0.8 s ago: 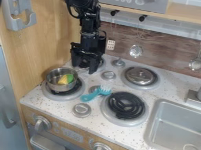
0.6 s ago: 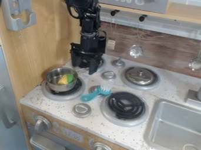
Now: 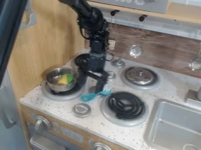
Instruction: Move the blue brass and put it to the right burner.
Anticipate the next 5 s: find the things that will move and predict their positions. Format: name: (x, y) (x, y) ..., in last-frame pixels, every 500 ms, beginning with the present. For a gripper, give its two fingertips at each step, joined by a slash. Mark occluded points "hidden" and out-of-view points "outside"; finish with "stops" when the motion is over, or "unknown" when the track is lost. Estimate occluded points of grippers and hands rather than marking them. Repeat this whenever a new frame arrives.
blue brush with white bristles: (97, 93) (97, 93) (99, 92) (101, 91) (102, 90) (103, 90) stops
black robot gripper: (81, 85)/(97, 93) (85, 86)/(100, 94) (87, 86)/(102, 95) (89, 86)/(104, 95) (92, 86)/(106, 94) (95, 85)/(106, 91) (98, 84)/(107, 88) (101, 80)/(106, 82) (100, 83)/(110, 87) (99, 82)/(114, 88) (99, 83)/(114, 90)

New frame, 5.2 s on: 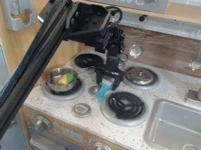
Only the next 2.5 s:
blue brush with white bristles: (104, 89) (104, 89) (103, 82) (106, 83) (110, 94) (113, 102)
black robot gripper: (99, 84)/(114, 90) (100, 84)/(114, 89) (100, 78)/(115, 82) (102, 77)/(118, 83) (107, 87)/(123, 93) (111, 95)/(127, 101)

